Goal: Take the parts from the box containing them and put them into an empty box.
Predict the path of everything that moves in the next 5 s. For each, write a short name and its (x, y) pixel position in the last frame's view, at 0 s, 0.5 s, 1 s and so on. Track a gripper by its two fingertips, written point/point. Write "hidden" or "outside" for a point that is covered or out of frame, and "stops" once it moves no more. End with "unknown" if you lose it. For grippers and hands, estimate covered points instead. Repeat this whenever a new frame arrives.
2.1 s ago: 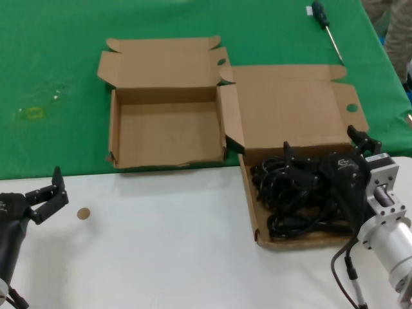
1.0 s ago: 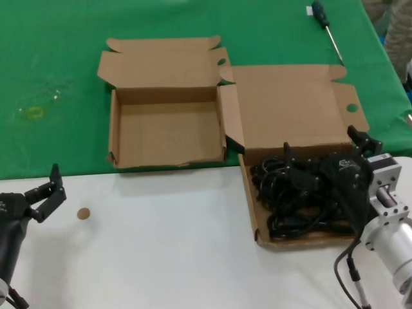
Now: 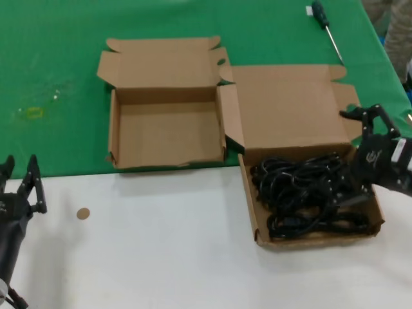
bundled black power cord: (305, 173) (305, 173) (305, 173) (305, 173) (305, 174) (306, 172) (284, 141) (228, 121) (176, 108) (169, 111) (163, 114)
robot's left gripper: (10, 162)/(38, 160) (20, 160)/(29, 160) stops
robot's right gripper: (315, 178)/(344, 115) (329, 209)/(326, 142) (324, 205)/(317, 144) (316, 202)/(309, 156) (313, 196)/(308, 171) (318, 188)/(315, 177) (293, 149)/(292, 139) (222, 130)/(221, 120) (171, 111)/(171, 101) (155, 114)/(154, 105) (162, 116)/(161, 107)

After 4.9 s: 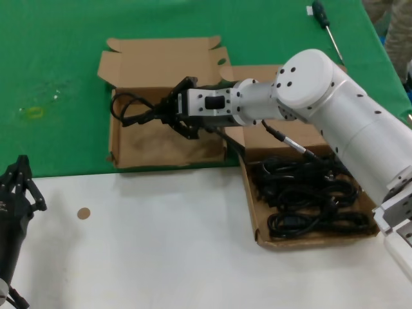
bundled black power cord: (164, 113) (162, 119) (162, 122) stops
robot's left gripper: (22, 160)/(28, 160) (22, 160)/(28, 160) (22, 160)/(28, 160) (22, 160)/(28, 160) (20, 160)/(29, 160) (8, 163)/(40, 161) outside/(50, 164) outside/(57, 167) stops
robot's right gripper: (160, 117)/(160, 108) (164, 116)/(164, 103) (166, 120)/(165, 90) (172, 122)/(171, 72) (168, 131)/(177, 70) (172, 134)/(198, 76) (193, 133)/(234, 86) (229, 136)/(281, 102) (275, 143)/(335, 123) (289, 146)/(350, 130) (289, 146)/(350, 130)

